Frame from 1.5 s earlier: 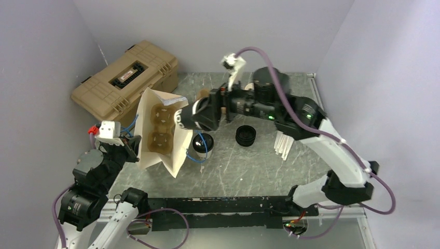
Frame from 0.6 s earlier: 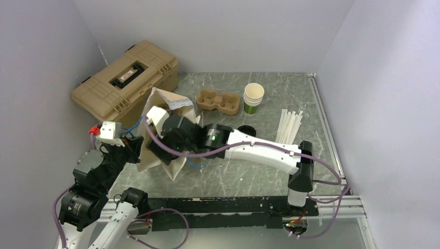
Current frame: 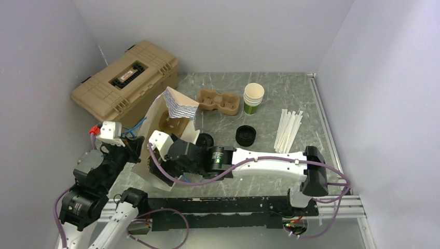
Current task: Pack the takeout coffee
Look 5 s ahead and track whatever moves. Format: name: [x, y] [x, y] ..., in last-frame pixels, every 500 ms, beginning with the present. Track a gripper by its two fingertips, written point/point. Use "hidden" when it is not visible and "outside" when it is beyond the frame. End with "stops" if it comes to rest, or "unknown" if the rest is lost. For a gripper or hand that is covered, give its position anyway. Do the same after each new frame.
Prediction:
paper bag with blue handles: [166, 138] [168, 135] [170, 133] [170, 129] [163, 124] [164, 124] [165, 124] [167, 128] [168, 132] [174, 135] [177, 134]
black coffee cup with lid: hidden hidden hidden hidden hidden hidden [169, 143] [174, 147] [176, 148] [179, 149] [182, 148]
brown cardboard cup carrier: [173, 132] [170, 132] [167, 131] [162, 130] [158, 128] [159, 127] [160, 129] [167, 132] [171, 133] [176, 132] [180, 131]
robot's left gripper: [143, 136]/[143, 136] [145, 137]/[145, 137] [145, 138]/[145, 138] [143, 136]/[143, 136] [138, 135]/[138, 135] [138, 135]/[138, 135] [140, 136]/[140, 136] [143, 137]/[143, 137] [145, 140]/[145, 140] [152, 143]/[152, 143] [151, 143]/[151, 143]
robot's right gripper: [158, 174]/[170, 153] [154, 154]/[169, 135] [162, 155]/[176, 138] [160, 152]/[173, 136] [154, 148]/[167, 133] [156, 148]/[169, 134] [158, 144]/[173, 128] [163, 143]/[180, 126] [195, 136]/[213, 119] [215, 145]/[234, 133] [211, 146]/[230, 136]

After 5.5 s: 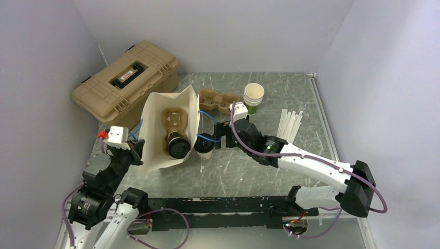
paper bag with blue handles: [169, 129] [162, 129] [163, 130] [165, 129] [165, 128] [163, 130] [162, 131] [162, 131] [161, 132] stops
robot's right gripper: [212, 137]/[232, 131] [201, 135]/[220, 129] [202, 115]/[221, 110] [197, 110]/[215, 106] [196, 106]/[215, 108] [195, 102]/[211, 106] [221, 109]/[239, 110] [209, 137]/[228, 133] [197, 142]/[216, 137] [193, 140]/[212, 134] [193, 144]/[212, 137]

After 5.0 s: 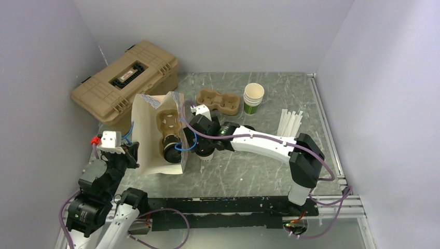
paper bag with blue handles: [159, 133] [159, 133] [159, 133] [160, 133] [159, 134] [159, 134] [159, 134] [159, 134] [163, 131] [172, 132] [180, 137]
black coffee cup with lid: [173, 149] [172, 149] [172, 149] [172, 149] [172, 149] [172, 149] [172, 149] [173, 149] [175, 149] [179, 152] [184, 160]
white coffee cup with black lid: [204, 148] [204, 148] [204, 149] [210, 150] [226, 136] [197, 120] [161, 122] hidden hidden hidden hidden
brown cardboard cup carrier: [170, 133] [170, 133] [170, 133] [170, 133] [170, 133] [170, 133] [170, 133] [170, 133] [171, 133] [174, 136] [182, 143]
robot's left gripper: [137, 142]/[137, 142] [137, 142]/[137, 142] [137, 142]/[137, 142] [137, 142]/[137, 142] [137, 142]/[137, 142] [137, 142]/[137, 142] [138, 142]/[138, 142] [138, 142]/[138, 142] [139, 142]/[139, 142] [146, 136]/[146, 136] [158, 137]/[158, 137]
robot's right gripper: [193, 145]/[212, 137] [194, 146]/[213, 138] [194, 147]/[212, 139] [198, 148]/[216, 140] [216, 132]/[237, 125] [203, 117]/[223, 104] [151, 127]/[171, 107] [150, 132]/[167, 113] [160, 128]/[176, 113] [168, 126]/[185, 112] [170, 127]/[188, 113]

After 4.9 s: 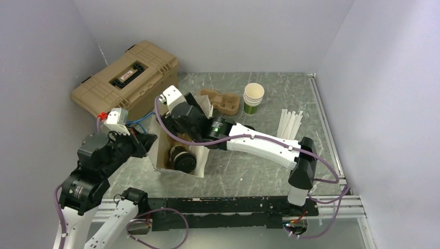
paper bag with blue handles: [180, 136] [181, 141] [180, 143] [180, 143] [180, 143] [180, 144] [180, 145] [179, 146] [181, 145] [184, 143] [188, 141]
white coffee cup with black lid: hidden [185, 138] [185, 140] [184, 141] [184, 135] [184, 129] [180, 135] [178, 140] [181, 140] hidden hidden
brown cardboard cup carrier: [180, 142] [186, 143] [188, 144] [188, 145] [187, 147] [187, 150] [187, 150] [187, 150] [188, 149] hidden hidden
robot's left gripper: [156, 135]/[156, 135] [159, 143]/[159, 143] [158, 146]/[158, 146] [156, 146]/[156, 146] [157, 146]/[157, 146] [157, 146]/[157, 146] [158, 145]/[158, 145] [158, 145]/[158, 145] [160, 144]/[160, 144] [161, 135]/[161, 135] [161, 135]/[161, 135]
robot's right gripper: [169, 123]/[187, 109] [174, 133]/[190, 120] [176, 143]/[191, 130] [176, 144]/[191, 131] [177, 140]/[193, 127] [172, 126]/[191, 114] [174, 111]/[195, 99] [172, 124]/[190, 112] [173, 124]/[188, 112] [198, 134]/[211, 117] [175, 162]/[185, 142]

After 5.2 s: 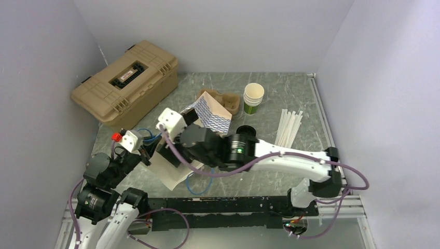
paper bag with blue handles: [189, 140] [187, 137] [184, 133] [182, 129] [178, 127] [178, 128] [180, 131] [183, 133] [182, 131] stops
white coffee cup with black lid: hidden hidden hidden hidden hidden hidden [180, 132] [186, 127] [187, 124] [183, 123] [182, 123]
brown cardboard cup carrier: hidden hidden hidden [181, 134] [179, 133] [180, 133] [184, 132] [189, 130] [188, 129] [184, 129] [184, 129]
robot's right gripper: [164, 150]/[178, 131] [178, 133]/[195, 117] [177, 136]/[194, 120] [167, 138]/[182, 122] [164, 136]/[174, 126] [169, 132]/[169, 132] [175, 122]/[175, 122] [169, 136]/[180, 126] [167, 143]/[183, 128] [163, 138]/[178, 126] [170, 135]/[172, 132]

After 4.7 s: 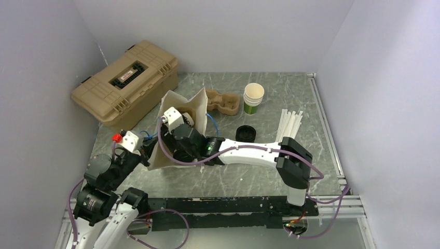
paper bag with blue handles: [179, 129] [180, 130] [182, 133] [185, 138] [187, 144] [188, 149] [191, 145] [190, 143] [188, 143] [185, 143] [180, 140]
black coffee cup with lid: [183, 151] [183, 151] [184, 153] [184, 156] [185, 160] [183, 165] [183, 161] stops
white coffee cup with black lid: [181, 122] [183, 123] [186, 125] [189, 129] [193, 134] [196, 133] [197, 130] [196, 131] [194, 132] [194, 130] [199, 124]
brown cardboard cup carrier: [182, 129] [185, 129] [188, 131] [191, 136] [194, 141] [194, 145] [192, 145] [190, 145] [193, 145] stops
robot's left gripper: [158, 137]/[158, 137] [159, 137]/[159, 137] [161, 138]/[161, 138] [162, 139]/[162, 139] [169, 133]/[169, 133] [172, 133]/[172, 133] [172, 133]/[172, 133] [169, 134]/[169, 134] [169, 133]/[169, 133] [170, 132]/[170, 132] [164, 126]/[164, 126]
robot's right gripper: [165, 138]/[176, 128] [171, 134]/[171, 134] [177, 127]/[177, 127] [177, 131]/[187, 122] [182, 136]/[195, 113] [187, 152]/[192, 127] [192, 151]/[195, 129] [189, 148]/[192, 130] [191, 147]/[193, 132] [194, 137]/[199, 120] [199, 131]/[206, 113]

